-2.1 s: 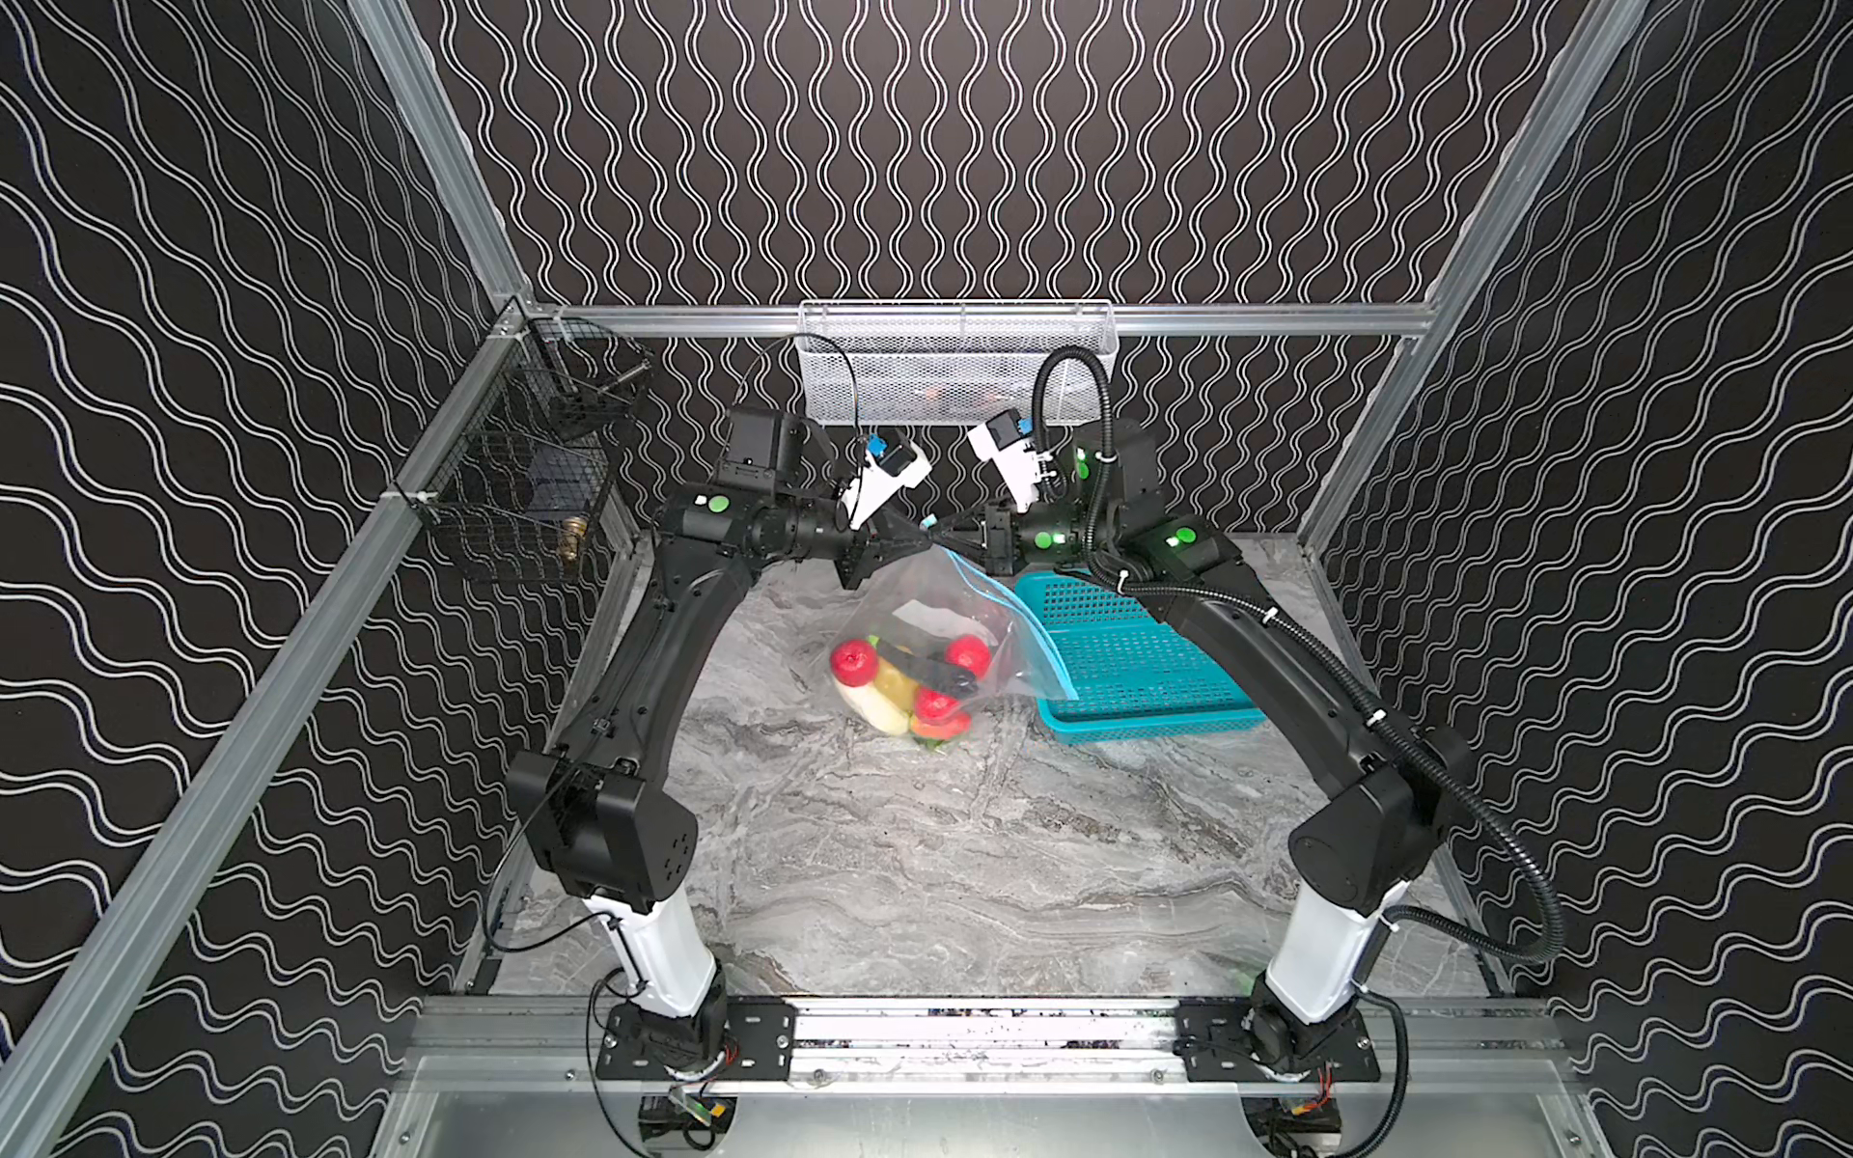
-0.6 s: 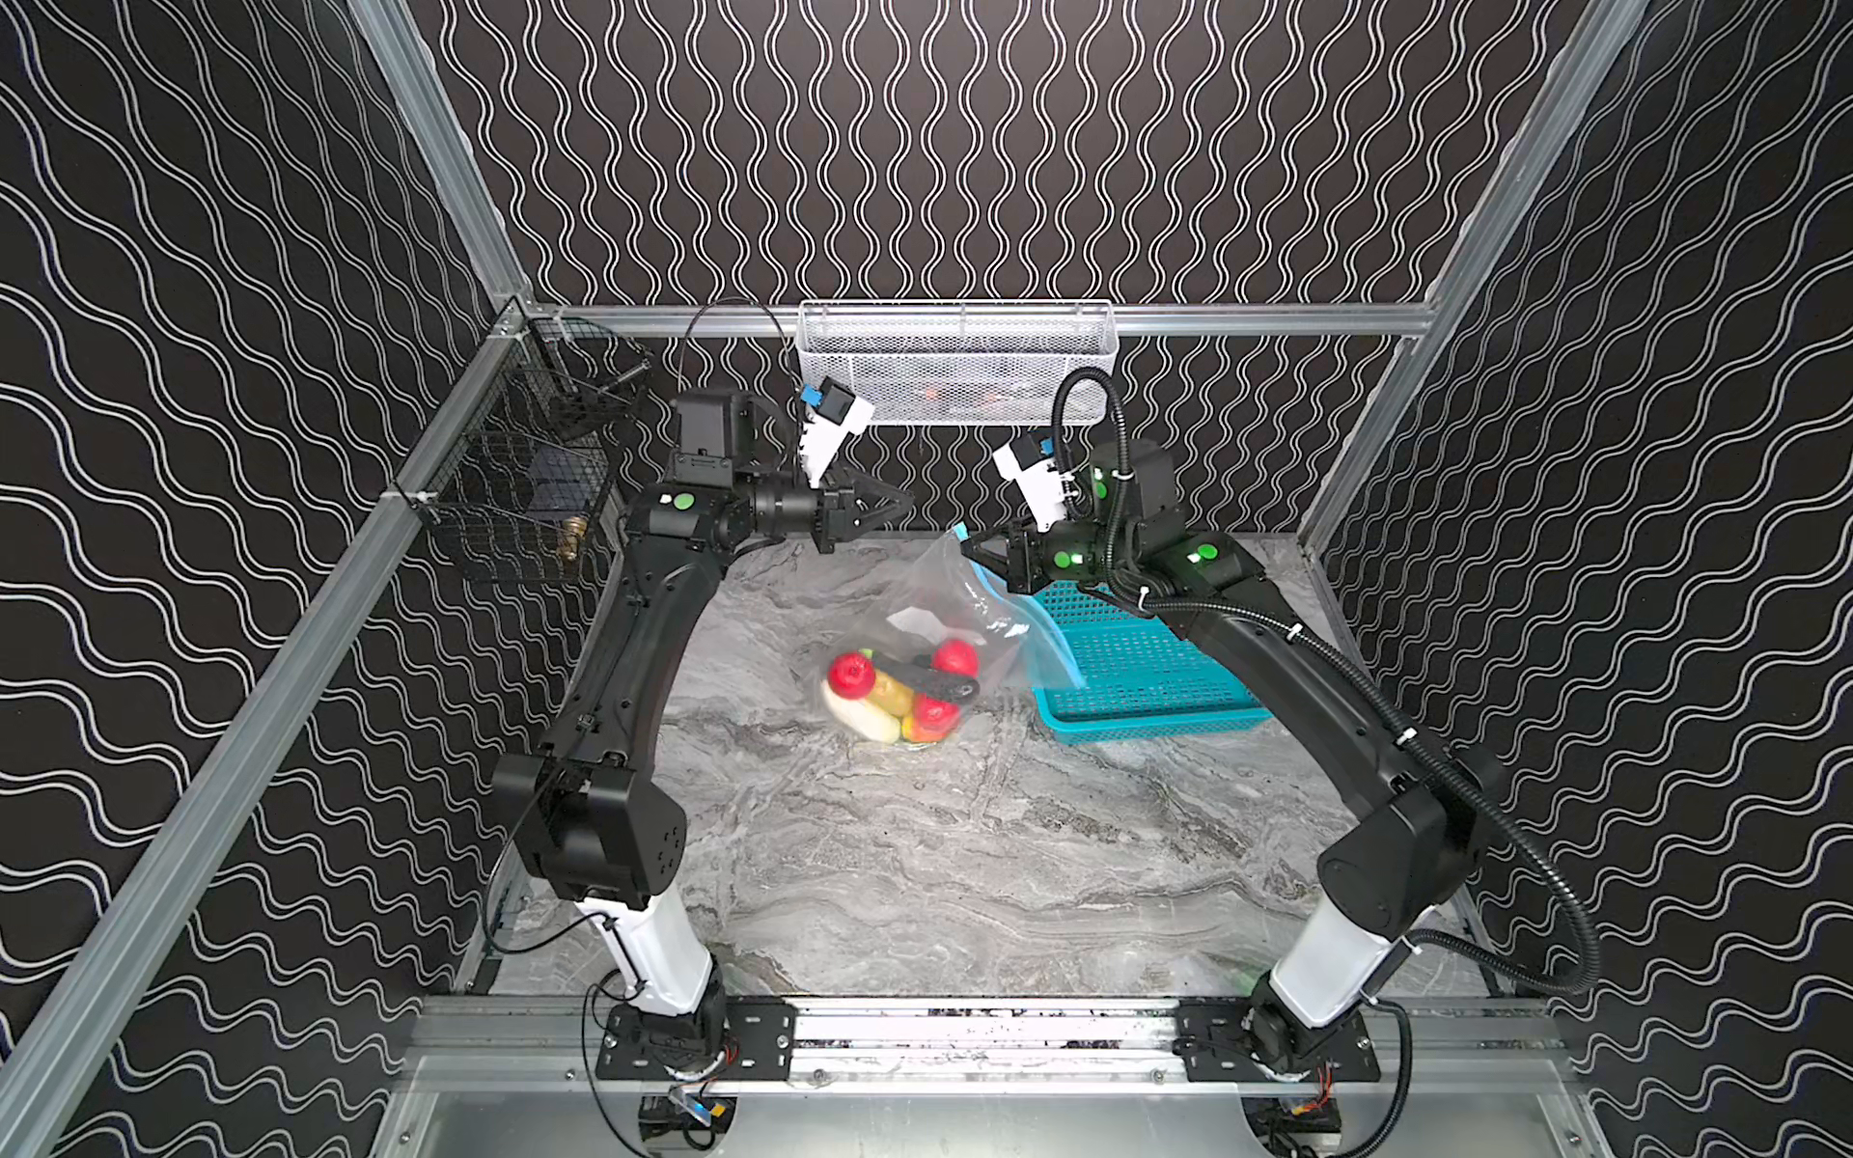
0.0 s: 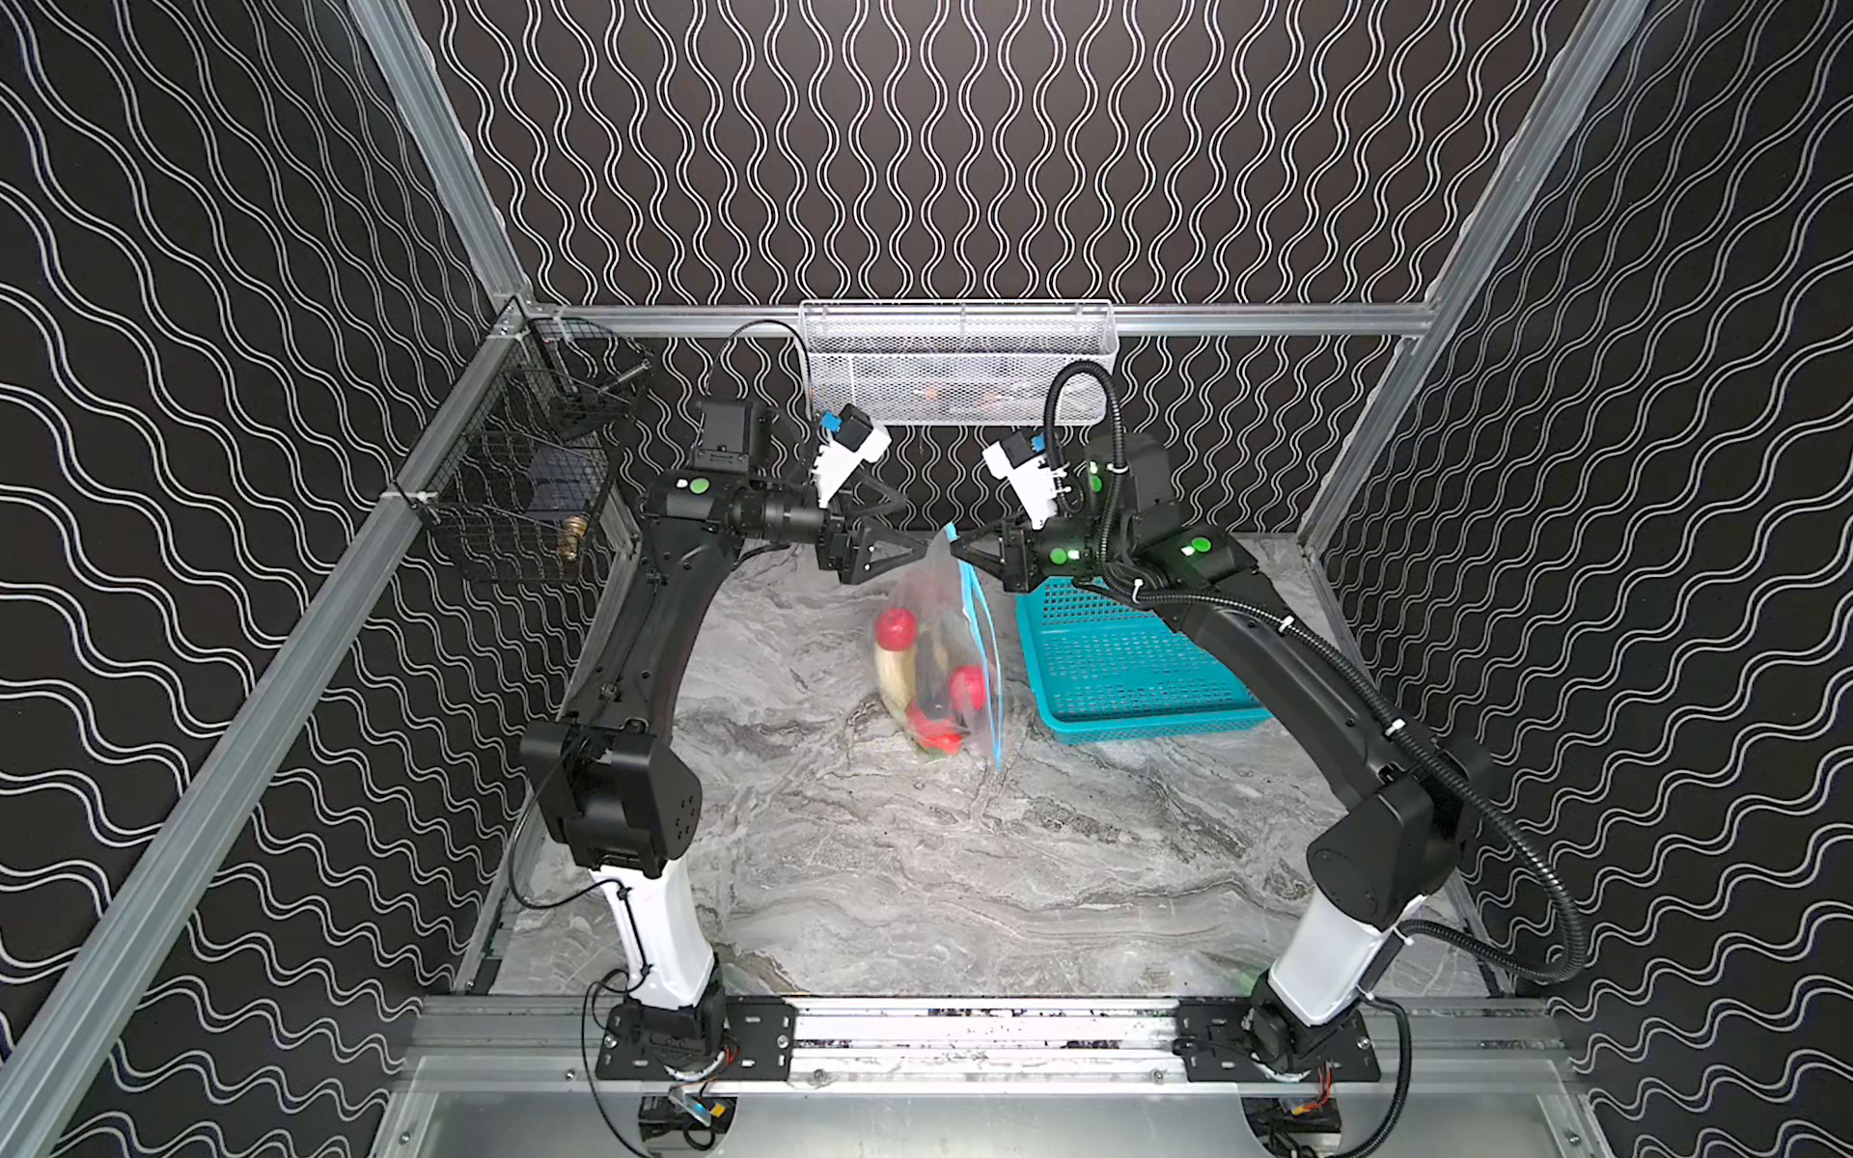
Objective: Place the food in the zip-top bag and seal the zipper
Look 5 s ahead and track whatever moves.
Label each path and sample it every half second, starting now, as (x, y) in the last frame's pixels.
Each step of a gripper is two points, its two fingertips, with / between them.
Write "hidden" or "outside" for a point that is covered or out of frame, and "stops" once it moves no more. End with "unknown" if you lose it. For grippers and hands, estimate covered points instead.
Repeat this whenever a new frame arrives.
clear zip-top bag with toy food: (941, 654) (937, 654) (929, 654) (926, 654) (926, 652) (938, 643) (926, 625) (918, 620) (907, 607) stops
robot's left gripper: (904, 504)/(922, 549) (914, 506)/(923, 548) (926, 525)/(928, 560) (927, 535)/(927, 537) (925, 529)/(925, 529) (904, 507)/(904, 508) (881, 489)/(881, 489) (866, 475)/(866, 476) (860, 469)/(860, 469) (856, 467)/(856, 467) (843, 470)/(843, 470)
robot's right gripper: (949, 544)/(951, 542) (941, 546)/(943, 545) (925, 546)/(927, 545) (926, 549)/(927, 548) (929, 546)/(930, 544) (942, 553)/(944, 551) (958, 570)/(960, 569) (974, 576)/(977, 575) (988, 592)/(991, 591) (1019, 610)/(1021, 609) (1020, 600)/(1023, 600)

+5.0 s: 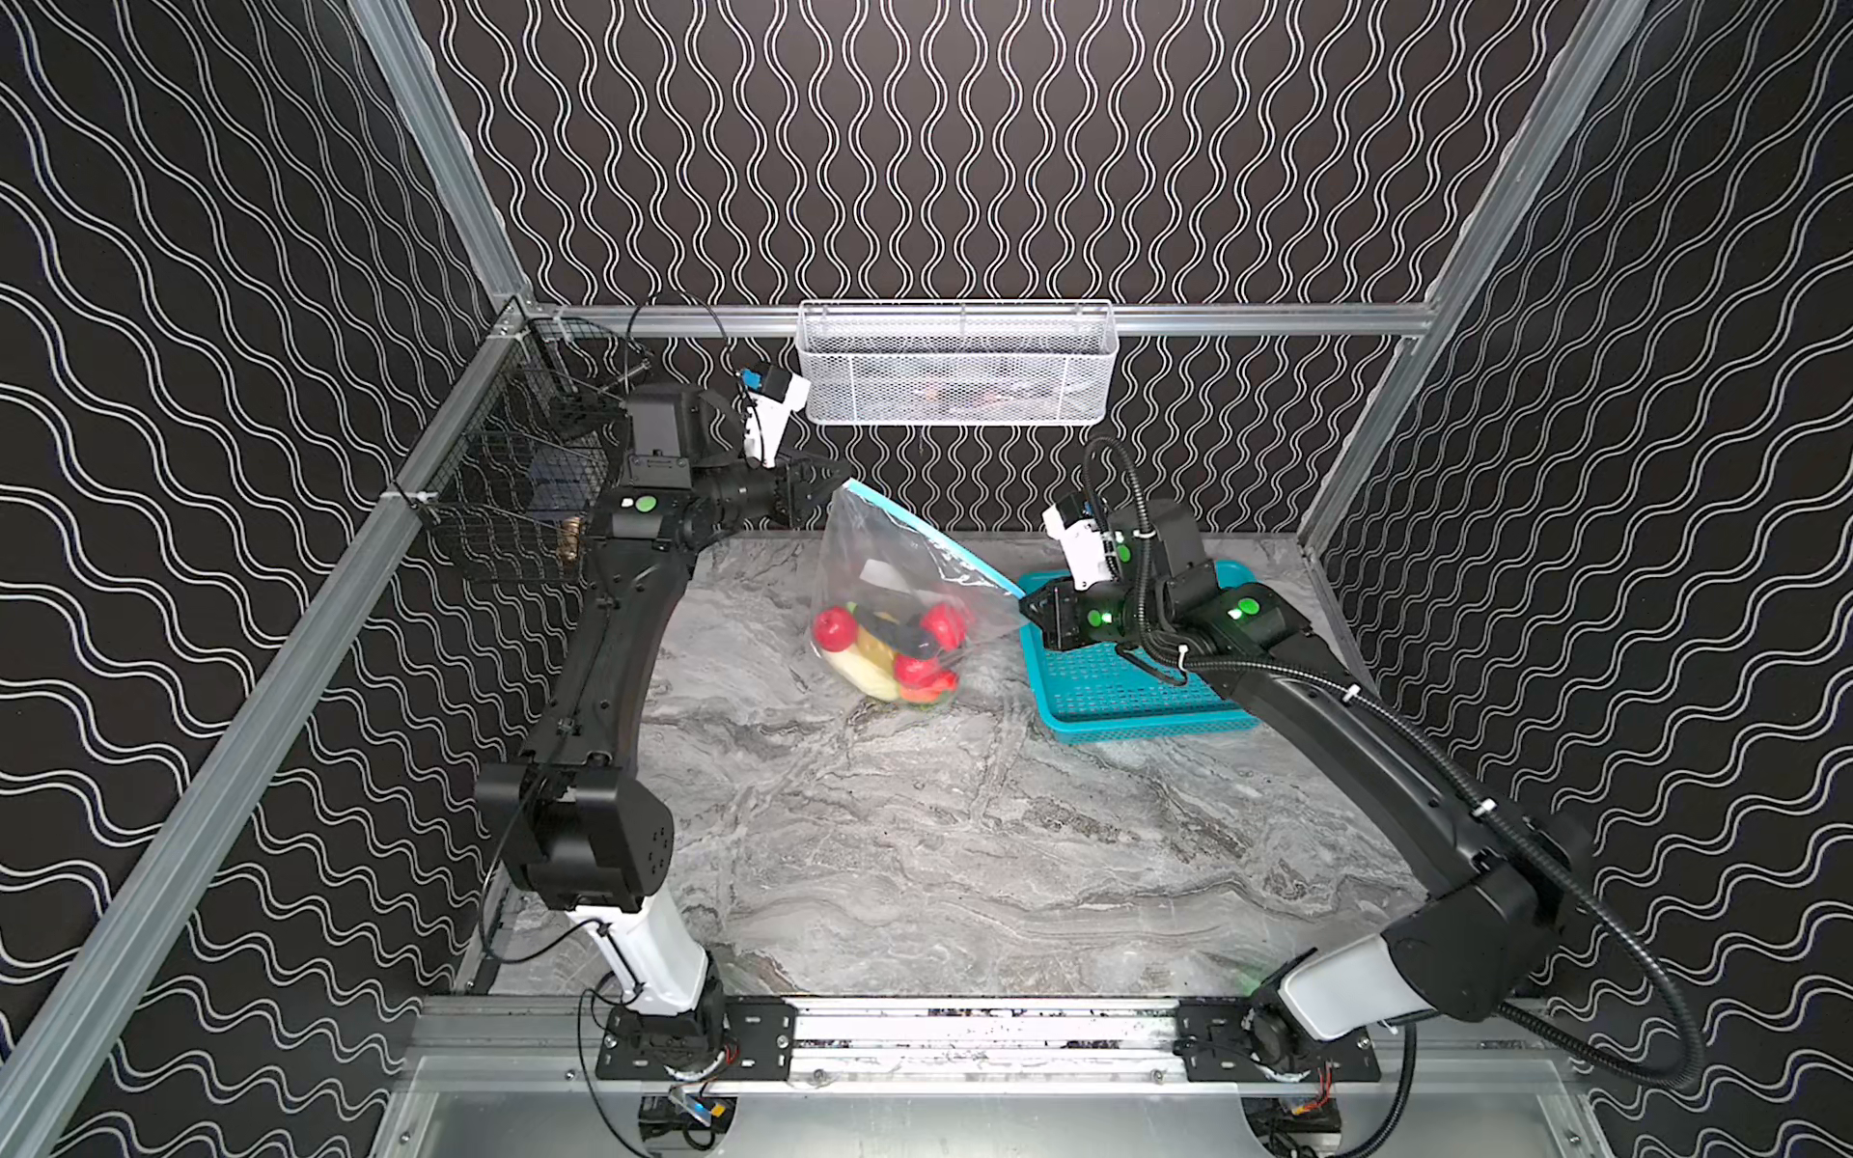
clear zip-top bag with toy food: (903, 599) (869, 637) (886, 712) (888, 703) (895, 690) stops
robot's left gripper: (843, 470)/(843, 470) (821, 507)/(821, 507) (810, 593)/(810, 593) (813, 590)/(813, 590) (812, 568)/(816, 568) (756, 560)/(804, 555) (733, 562)/(785, 549) (710, 580)/(768, 566) (709, 630)/(769, 619) (710, 686)/(772, 680) (706, 687)/(769, 683)
robot's right gripper: (1020, 600)/(1023, 600) (975, 636)/(978, 635) (984, 653)/(988, 652) (977, 602)/(980, 602) (955, 575)/(958, 575) (925, 560)/(969, 561) (942, 534)/(997, 534) (995, 550)/(1057, 548) (1086, 586)/(1157, 592) (1156, 624)/(1230, 638) (1210, 649)/(1287, 674)

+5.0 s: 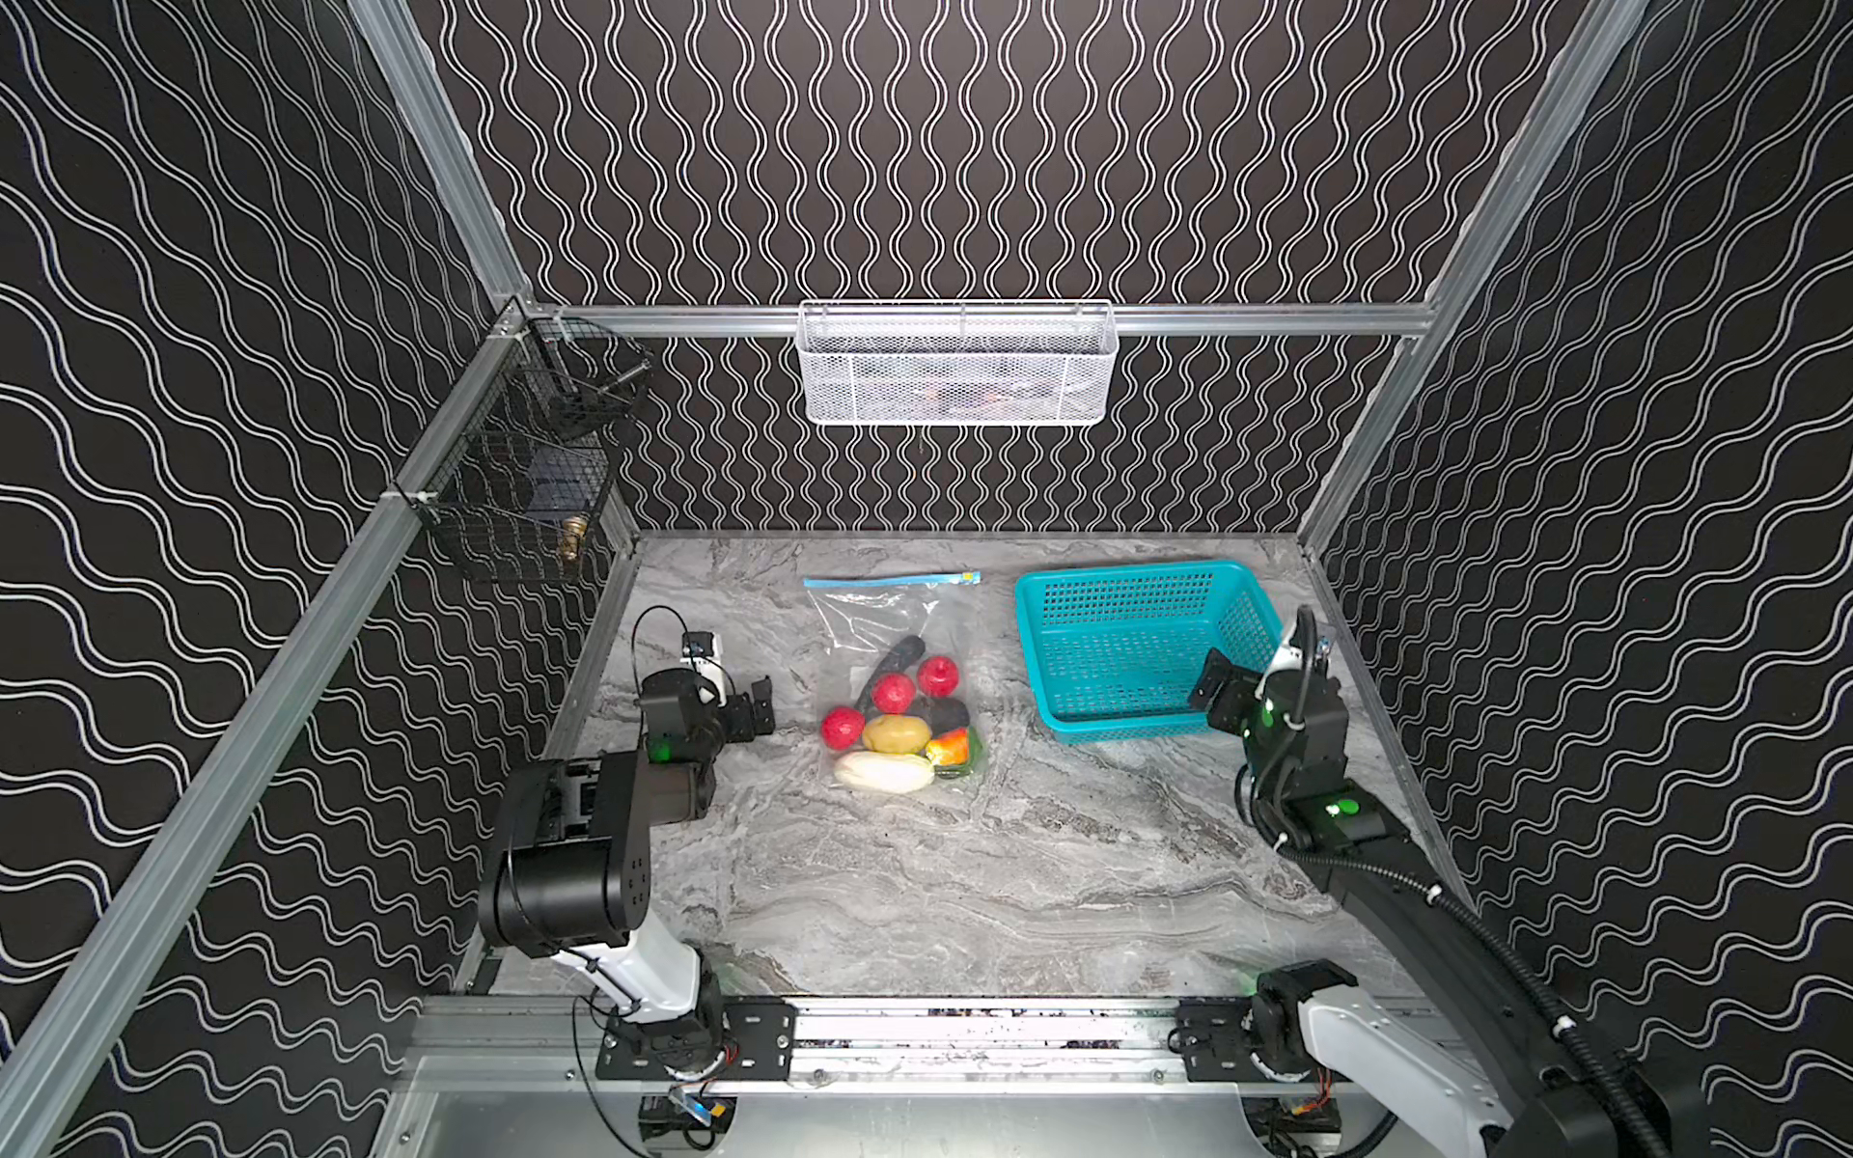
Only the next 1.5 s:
robot's right gripper: (1210, 649)/(1287, 674) (1244, 706)/(1320, 740) (1233, 689)/(1309, 716) (1224, 667)/(1295, 685)

